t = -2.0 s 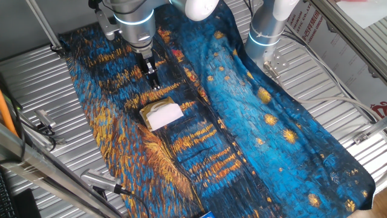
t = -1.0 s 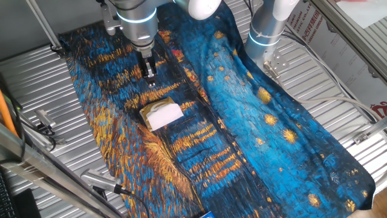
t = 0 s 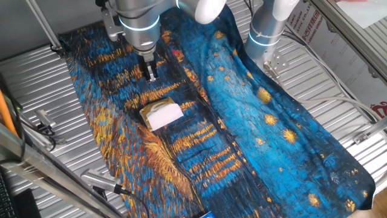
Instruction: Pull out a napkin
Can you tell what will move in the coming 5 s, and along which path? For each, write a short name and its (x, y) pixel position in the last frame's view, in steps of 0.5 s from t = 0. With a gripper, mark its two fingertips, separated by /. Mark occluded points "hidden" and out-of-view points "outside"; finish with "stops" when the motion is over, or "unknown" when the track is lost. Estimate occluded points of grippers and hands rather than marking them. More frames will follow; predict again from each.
gripper: (149, 81)/(149, 81) (149, 81)/(149, 81) (149, 81)/(149, 81) (149, 81)/(149, 81) (150, 81)/(150, 81) (150, 81)/(150, 81) (150, 82)/(150, 82) (150, 82)/(150, 82) (153, 87)/(153, 87) (160, 100)/(160, 100) (165, 112)/(165, 112)

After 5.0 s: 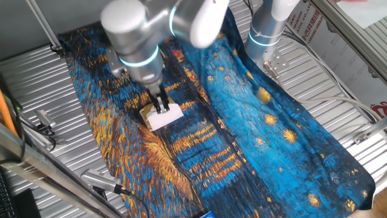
gripper: (165, 111)/(165, 111) (167, 119)/(167, 119) (168, 124)/(168, 124) (169, 125)/(169, 125) (169, 127)/(169, 127) (170, 127)/(170, 127) (170, 128)/(170, 128) (171, 128)/(171, 128) (173, 126)/(172, 125) (175, 127)/(170, 122) (178, 126)/(166, 113)

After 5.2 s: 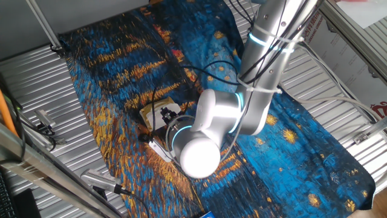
gold tissue pack: (160, 114) (160, 114) (160, 114) (160, 114) (160, 114) (160, 114) hidden hidden (170, 118) stops
gripper: (179, 126)/(165, 112) (176, 124)/(167, 114) (173, 120)/(170, 118) (171, 118)/(171, 118) (170, 113)/(170, 113) (172, 106)/(172, 106) (174, 93)/(174, 93) (170, 81)/(170, 81) (169, 75)/(169, 75) (171, 80)/(171, 80) (178, 86)/(178, 86)

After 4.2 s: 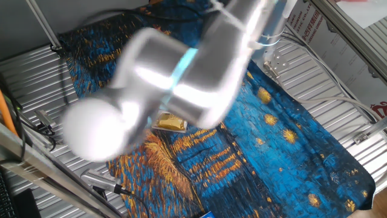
white napkin: hidden hidden (184, 101) (184, 105) (184, 107) (188, 110) (187, 109) (188, 110) (188, 109) stops
gripper: (169, 79)/(169, 79) (174, 83)/(174, 83) (179, 88)/(179, 88) (182, 93)/(182, 93) (181, 98)/(181, 98) stops

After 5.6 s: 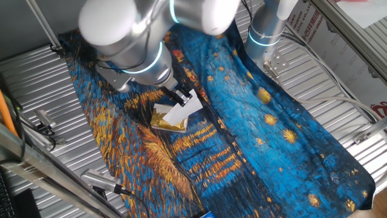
white napkin: (184, 108) (184, 108) (184, 107) (190, 106) (190, 109) (190, 116) (201, 132) (209, 140) (209, 144) (210, 148) (209, 152)
gripper: (181, 98)/(181, 98) (181, 98)/(181, 98) (184, 97)/(184, 97) (189, 97)/(189, 97) (189, 98)/(189, 98) (194, 113)/(194, 113) (202, 124)/(202, 124) (211, 135)/(211, 135) (210, 139)/(210, 139) (210, 145)/(210, 145) (210, 144)/(210, 144)

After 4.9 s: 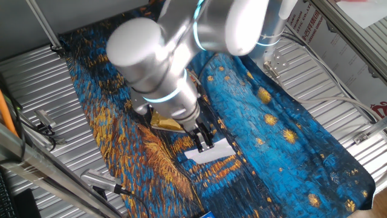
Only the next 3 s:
white napkin: (210, 151) (204, 155) stops
gripper: (211, 144)/(211, 144) (212, 149)/(209, 139) (213, 155)/(205, 133) (213, 153)/(204, 132) (213, 151)/(205, 134) (215, 151)/(206, 135) (216, 147)/(205, 131)

